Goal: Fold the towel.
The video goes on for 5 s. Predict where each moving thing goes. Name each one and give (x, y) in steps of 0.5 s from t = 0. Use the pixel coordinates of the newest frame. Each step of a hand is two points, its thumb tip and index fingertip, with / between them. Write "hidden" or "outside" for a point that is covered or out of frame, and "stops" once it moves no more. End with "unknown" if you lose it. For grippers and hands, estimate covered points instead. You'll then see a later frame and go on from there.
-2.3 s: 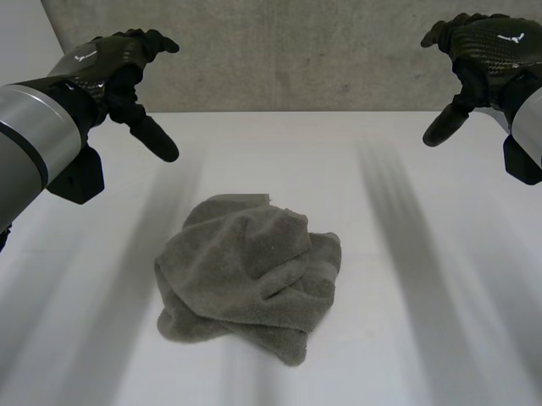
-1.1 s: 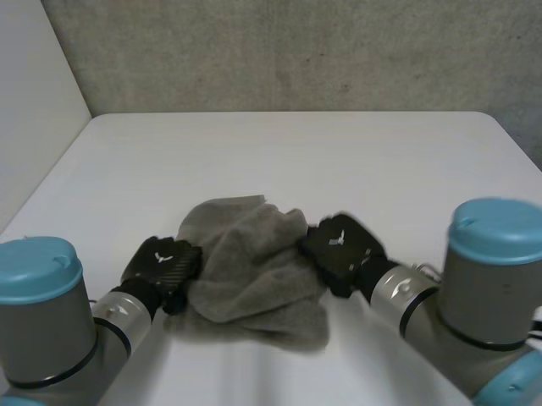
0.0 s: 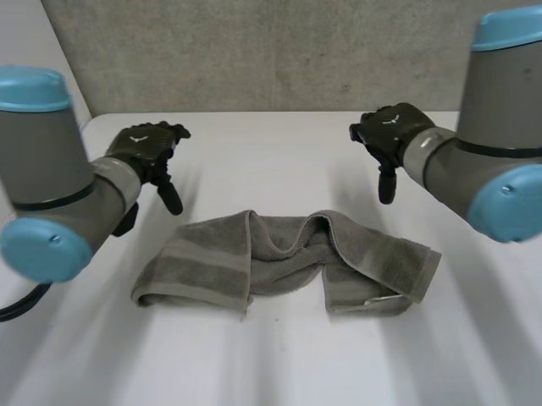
grey towel: (284, 262) (280, 260) (277, 257) (269, 256) (263, 255) (263, 255) (263, 255) (266, 250) (275, 241) (264, 151) (252, 73)
left robot hand: (177, 211)/(188, 135) (182, 240)/(195, 180) (186, 270)/(201, 225) (173, 274)/(189, 235) (161, 266)/(178, 226) (166, 259)/(185, 219) (168, 252)/(185, 213) (146, 211)/(161, 181) (98, 170)/(110, 147) outside outside
right robot hand: (386, 200)/(354, 136) (399, 234)/(371, 179) (412, 269)/(389, 222) (418, 279)/(396, 237) (416, 276)/(393, 234) (411, 277)/(386, 231) (413, 287)/(387, 238) (427, 239)/(402, 194) (479, 166)/(459, 140) outside outside

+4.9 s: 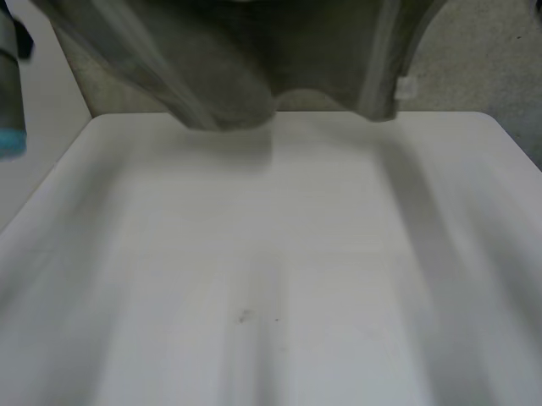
grey towel: (244, 42) (284, 195) (279, 198) (279, 198) (278, 205) (287, 202) (296, 200) (325, 252) (287, 223) (234, 175) (176, 158)
left robot hand: outside (135, 222)/(143, 208) (130, 251)/(151, 205) (121, 258)/(148, 208) (128, 271)/(151, 228) (118, 258)/(138, 225) (108, 245)/(124, 222) (113, 215)/(126, 201) (108, 180)/(119, 167) (100, 145)/(110, 129) (80, 97)/(94, 74)
right robot hand: outside (415, 266)/(391, 239) (434, 263)/(412, 232) (435, 264)/(414, 233) (466, 238)/(452, 220) (480, 225)/(465, 209) (494, 213)/(478, 198) (516, 186)/(497, 180) (487, 193)/(463, 166) (445, 207)/(417, 154) (350, 205)/(323, 133)

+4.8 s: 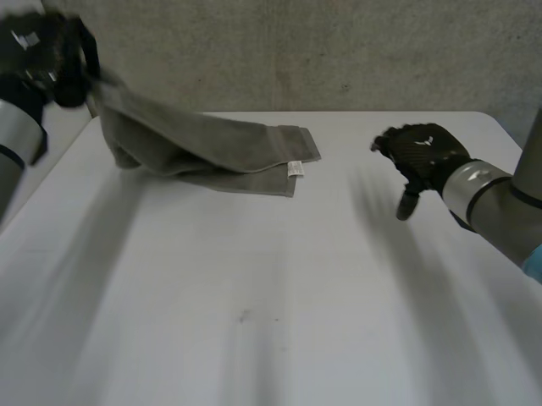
grey towel: (199, 148) (141, 173) (135, 173) (160, 175) (262, 202) (265, 134) (249, 47) (264, 155) (268, 188) (289, 218) (298, 244)
left robot hand: (80, 97)/(94, 74) outside outside outside (80, 139)/(94, 124) (80, 95)/(92, 79) (80, 43)/(89, 25) (109, 159)/(121, 144) (97, 187)/(108, 173) (88, 231)/(99, 217) (131, 226)/(141, 206)
right robot hand: (402, 216)/(374, 147) (273, 189)/(247, 111) (259, 261)/(241, 190) (282, 240)/(267, 191) (439, 131)/(419, 107) (442, 93)/(422, 69) (417, 70)/(396, 40) (391, 200)/(370, 177) (407, 240)/(395, 222) (475, 272)/(444, 250) (463, 246)/(436, 227)

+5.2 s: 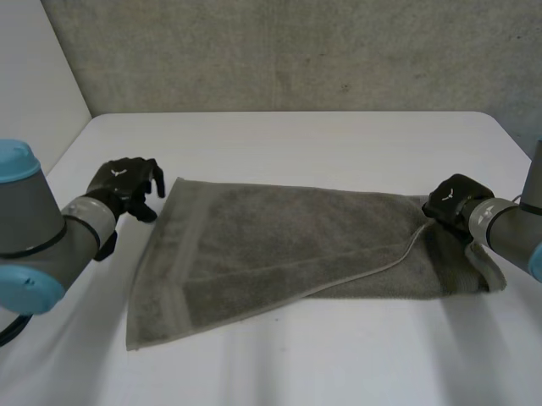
grey towel: (300, 253) (300, 253) (302, 251) (302, 251) (302, 250) (302, 250) (302, 250) (307, 248) stops
left robot hand: (152, 218)/(162, 195) (144, 319)/(164, 285) (138, 343)/(163, 298) (133, 325)/(158, 285) (135, 326)/(158, 284) (139, 332)/(159, 285) (141, 334)/(161, 285) (140, 318)/(164, 279) (137, 310)/(163, 273) (135, 302)/(162, 263) (140, 301)/(167, 258)
right robot hand: (450, 230)/(428, 212) (451, 233)/(427, 209) (447, 239)/(423, 217) (445, 241)/(422, 220) (444, 243)/(421, 221) (442, 244)/(420, 223) (441, 245)/(419, 224) (441, 245)/(418, 225) (435, 250)/(413, 231) stops

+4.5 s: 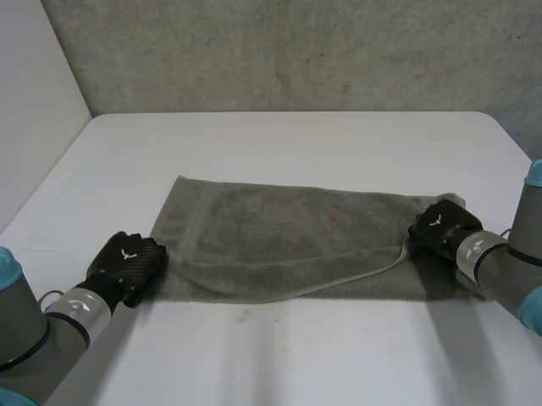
grey towel: (308, 245) (308, 245) (310, 245) (314, 244) (320, 242) (323, 230) (332, 222) (331, 225) (331, 227) (338, 227) (346, 227)
left robot hand: (135, 302)/(162, 263) (140, 301)/(167, 258) (136, 289)/(160, 249) (126, 271)/(145, 237) (124, 240)/(140, 214) (158, 193)/(171, 171) (162, 195)/(174, 142) (160, 211)/(171, 132) (162, 219)/(173, 136) (161, 222)/(171, 139) (159, 224)/(169, 142)
right robot hand: (434, 252)/(412, 233) (432, 252)/(410, 233) (445, 254)/(421, 234) (466, 258)/(440, 236) (488, 252)/(460, 227) (478, 212)/(453, 183) (488, 189)/(466, 138) (498, 179)/(475, 129) (501, 182)/(480, 145) (512, 191)/(495, 158) (523, 201)/(510, 171)

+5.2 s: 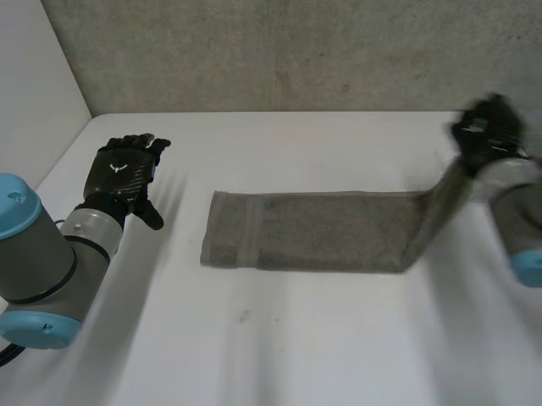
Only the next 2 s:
grey towel: (335, 225) (284, 228) (284, 228) (287, 228) (290, 228)
left robot hand: (159, 225)/(169, 143) (160, 225)/(169, 143) (187, 204)/(193, 116) (204, 227)/(196, 150) (213, 240)/(197, 170)
right robot hand: (470, 168)/(456, 137) (225, 249)/(238, 221) (322, 240)/(279, 184) (360, 259)/(331, 215) (384, 271)/(362, 233)

